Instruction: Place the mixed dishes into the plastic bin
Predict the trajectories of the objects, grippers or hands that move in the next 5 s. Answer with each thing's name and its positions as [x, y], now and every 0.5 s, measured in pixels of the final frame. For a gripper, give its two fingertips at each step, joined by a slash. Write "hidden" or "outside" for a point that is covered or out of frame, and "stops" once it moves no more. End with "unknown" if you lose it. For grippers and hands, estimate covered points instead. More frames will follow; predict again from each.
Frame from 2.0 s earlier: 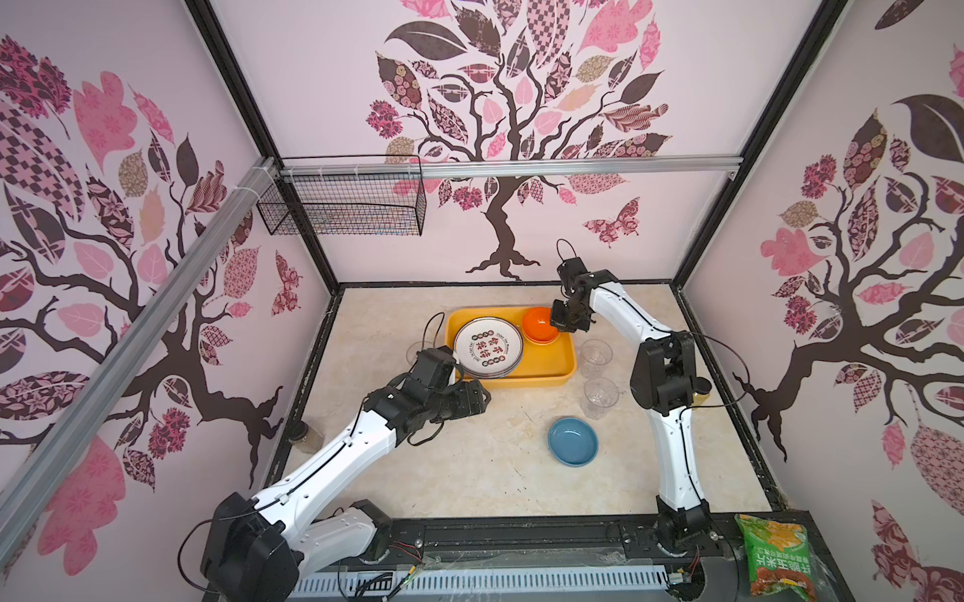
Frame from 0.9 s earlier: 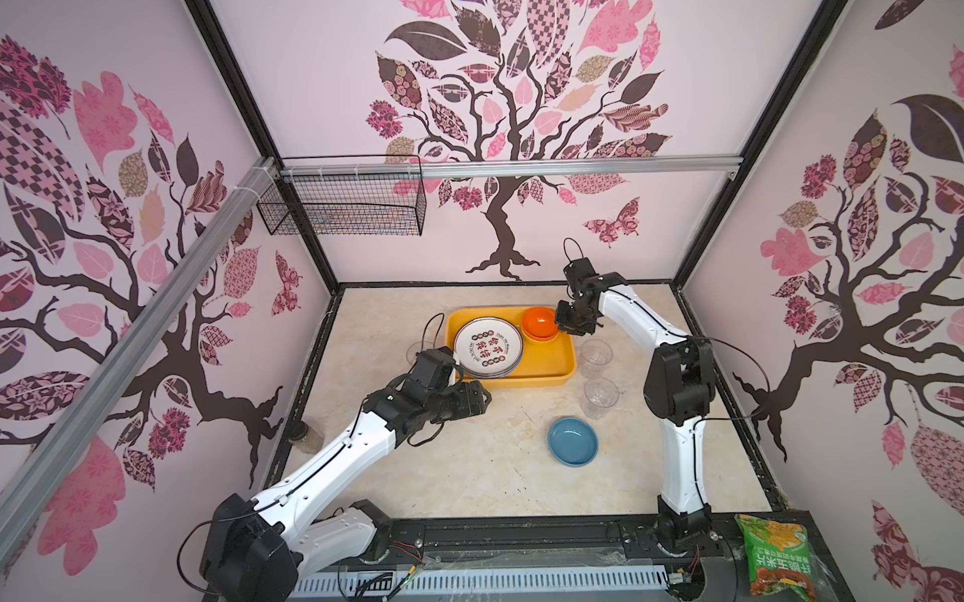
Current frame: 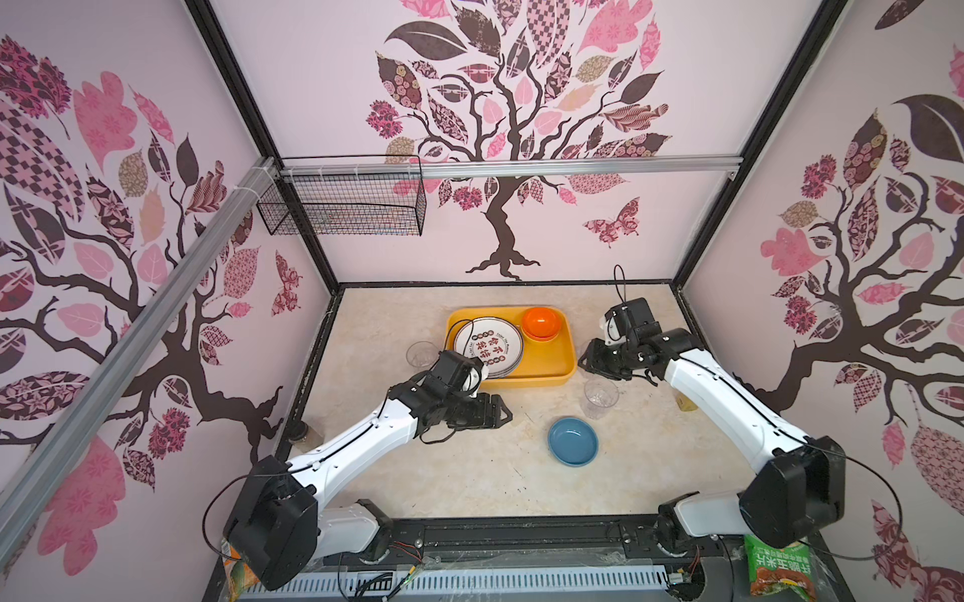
blue bowl: [572, 441] [572, 441] [572, 441] [572, 441] [572, 439] [573, 440] [573, 435] [567, 415] [549, 383] [545, 350] [543, 324]
robot's left gripper: [486, 420]/[511, 418] [497, 424]/[523, 426] [498, 428]/[523, 430] [498, 428]/[523, 431] [498, 428]/[523, 430] [498, 427]/[522, 430] [492, 422]/[518, 425] [476, 403]/[502, 402] [467, 400]/[494, 397] [459, 396]/[487, 392] [459, 392]/[486, 387]
robot's right gripper: [578, 364]/[590, 368] [594, 408]/[608, 413] [590, 438]/[604, 443] [590, 442]/[602, 446] [591, 445]/[597, 447] [592, 448]/[595, 449] [593, 443]/[596, 443] [587, 421]/[590, 421] [570, 386]/[572, 387] [565, 354]/[567, 354] [563, 328]/[565, 329]

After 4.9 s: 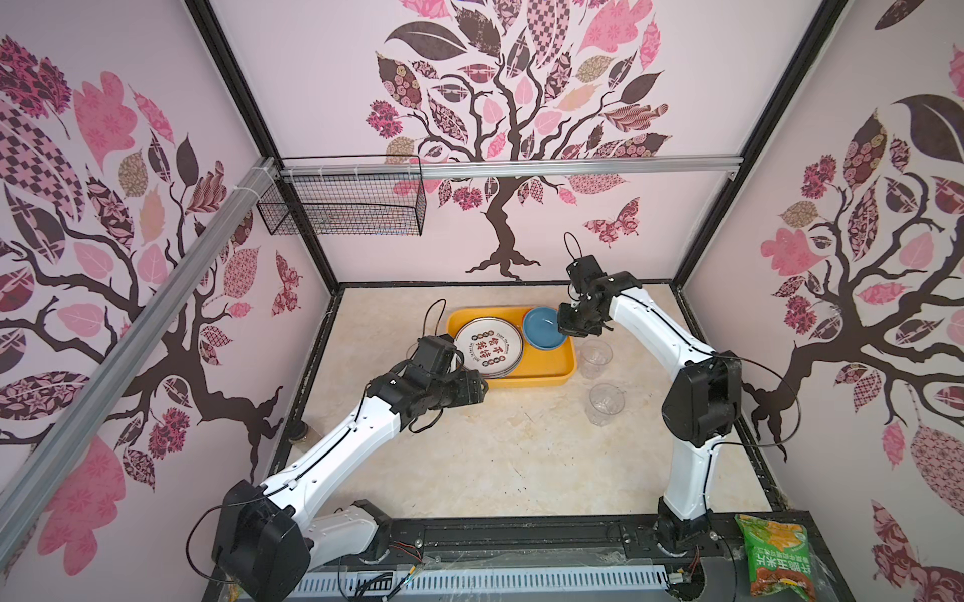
robot's left gripper: [459, 392]/[487, 387] [458, 393]/[486, 387] [458, 393]/[485, 387] [457, 395]/[485, 388] [457, 398]/[484, 391] [456, 398]/[483, 391] [456, 398]/[483, 390] [455, 402]/[480, 396] [464, 407]/[487, 404] [480, 412]/[503, 411] [482, 411]/[506, 410]
robot's right gripper: [564, 332]/[566, 332] [560, 320]/[562, 321] [559, 323]/[561, 324] [560, 322]/[562, 323] [558, 319]/[564, 321] [557, 317]/[566, 319] [567, 316]/[578, 318] [582, 335]/[594, 338] [601, 363]/[616, 367] [609, 361]/[623, 368] [607, 353]/[620, 360]

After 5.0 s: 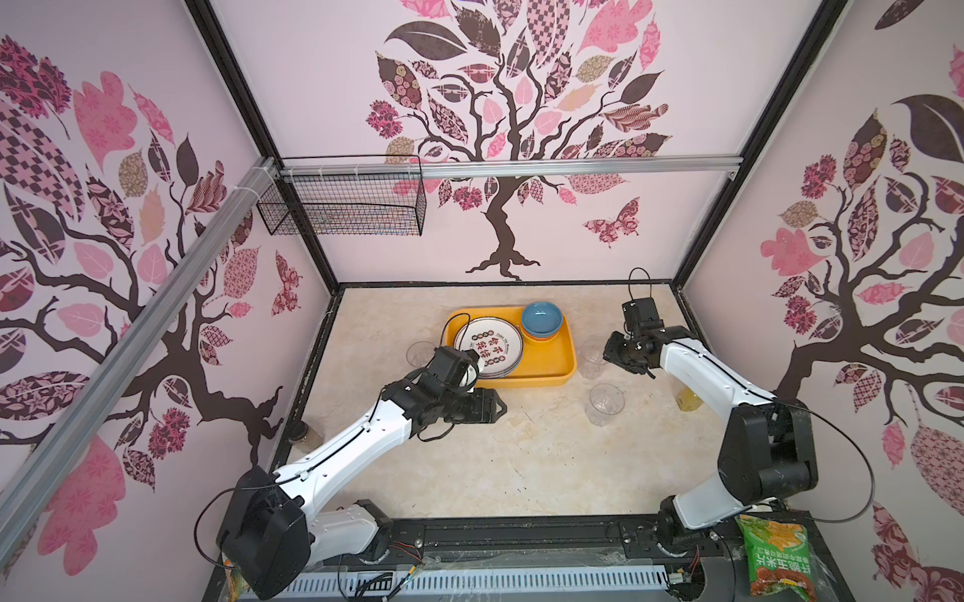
clear plastic cup: [595, 357] [595, 357] [595, 357] [593, 354] [593, 348] [593, 331] [569, 333] [559, 341] [554, 348] [550, 352] [545, 354]
robot's right gripper: [607, 353]/[620, 360] [603, 358]/[613, 363] [605, 358]/[610, 361] [609, 356]/[611, 357] [611, 351]/[613, 352] [606, 333]/[608, 333] [585, 331]/[587, 332] [574, 341]/[576, 342] [570, 348]/[572, 349] [565, 351]/[567, 351] [559, 351]/[561, 351]

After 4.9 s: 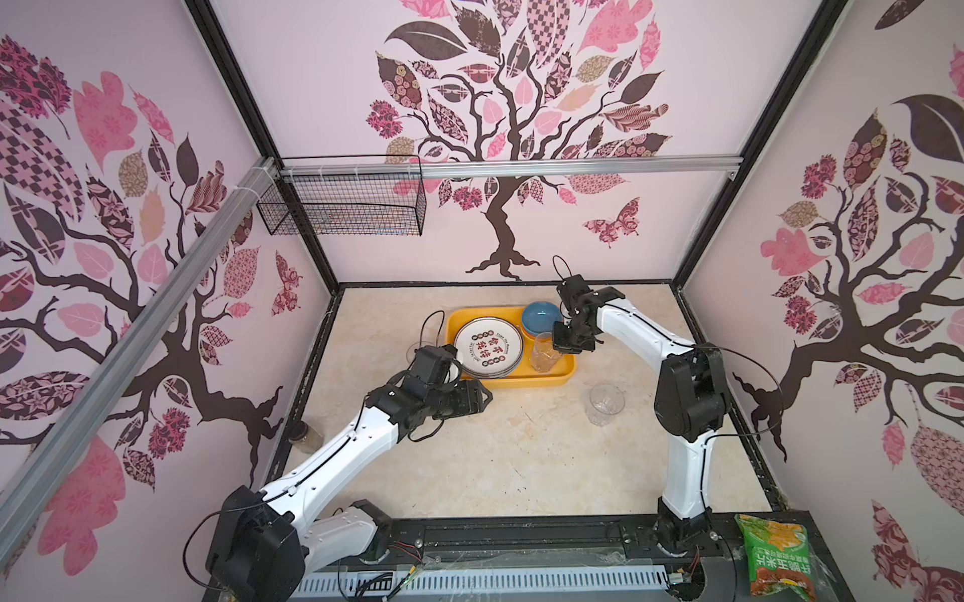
clear plastic cup: [604, 402] [604, 402] [604, 402] [604, 402] [604, 402] [604, 402] [604, 402] [603, 403] [599, 406] [595, 406] [581, 400]
robot's left gripper: [468, 402]/[491, 397] [468, 404]/[490, 399] [467, 404]/[490, 399] [466, 403]/[490, 398] [469, 406]/[493, 403] [492, 410]/[515, 414] [499, 414]/[521, 418] [500, 412]/[523, 417] [500, 411]/[523, 415] [500, 410]/[522, 414] [488, 405]/[511, 406]
robot's right gripper: [560, 351]/[562, 351] [559, 353]/[561, 354] [555, 351]/[560, 351] [554, 348]/[565, 349] [566, 349]/[581, 351] [601, 371]/[618, 377] [616, 399]/[635, 406] [612, 408]/[627, 413] [610, 408]/[616, 410] [612, 411]/[614, 412] [598, 400]/[600, 401]

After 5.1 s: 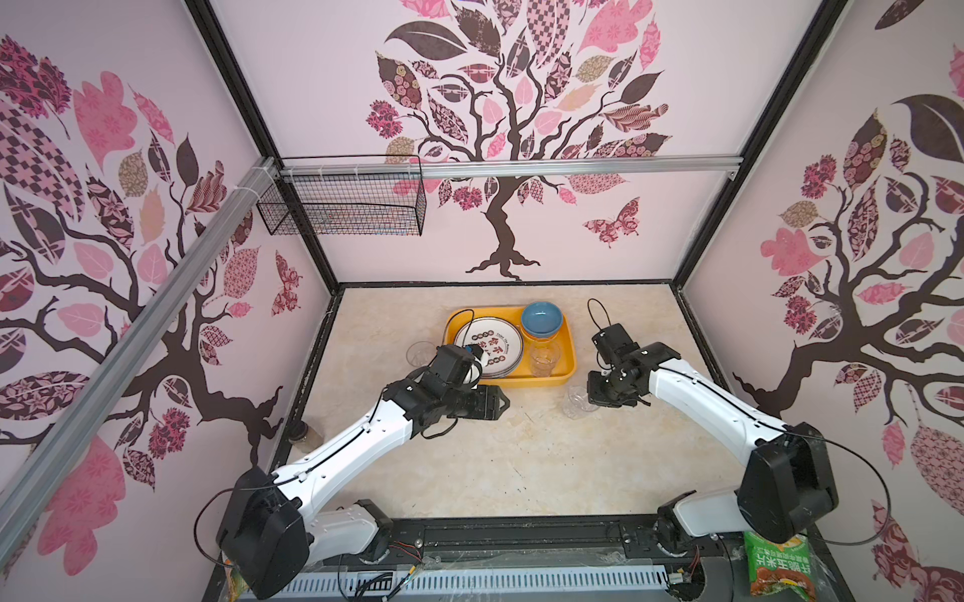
clear plastic cup: [578, 399] [574, 376] [565, 361] [556, 347] [549, 340] [547, 346] stops
robot's left gripper: [484, 403]/[508, 404] [469, 396]/[493, 394] [460, 397]/[485, 394] [457, 393]/[483, 390] [461, 388]/[487, 385] [462, 388]/[487, 385] [462, 388]/[487, 385] [462, 388]/[487, 385] [454, 388]/[479, 384] [430, 378]/[453, 369] [399, 367]/[418, 355]
robot's right gripper: [596, 399]/[598, 400] [591, 378]/[593, 378] [583, 351]/[585, 351] [571, 335]/[574, 335] [565, 337]/[567, 337] [562, 341]/[564, 341] [560, 345]/[562, 345] [556, 343]/[561, 343] [556, 338]/[565, 338] [560, 343]/[571, 344] [534, 367]/[545, 367]

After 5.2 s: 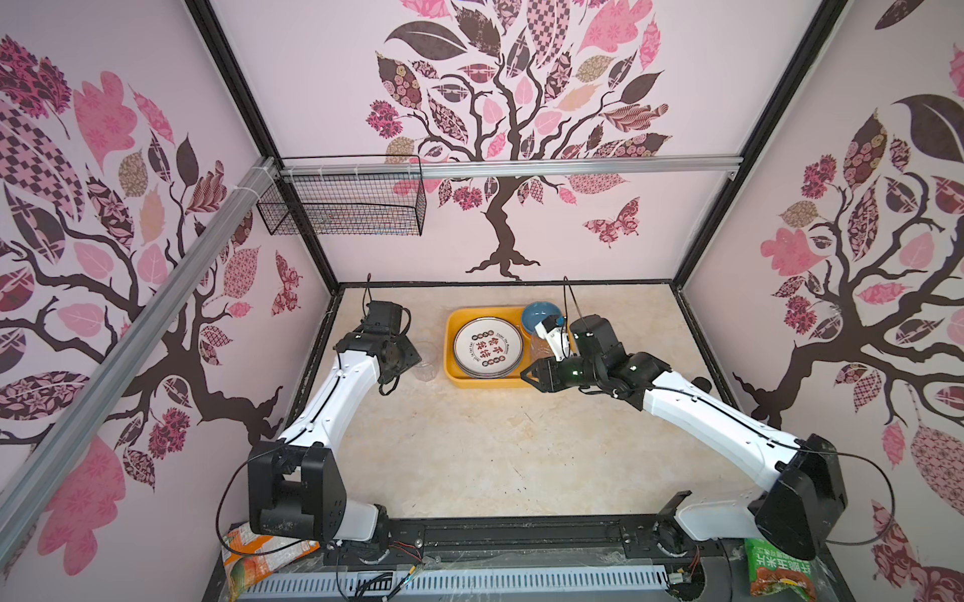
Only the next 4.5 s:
clear plastic cup: [423, 360] [423, 360] [423, 360] [423, 359] [421, 352] [435, 345] [478, 362] [499, 374] stops
robot's left gripper: [394, 368]/[412, 356] [397, 368]/[411, 358] [405, 369]/[413, 363] [407, 367]/[409, 366] [401, 359]/[403, 357] [415, 351]/[417, 350] [460, 366]/[461, 365] [482, 374]/[484, 373] stops
robot's right gripper: [521, 376]/[531, 373] [520, 390]/[531, 387] [522, 394]/[532, 392] [524, 393]/[535, 390] [528, 388]/[540, 385] [536, 364]/[550, 362] [537, 354]/[552, 353] [522, 358]/[537, 356] [502, 359]/[516, 357] [502, 361]/[512, 359]

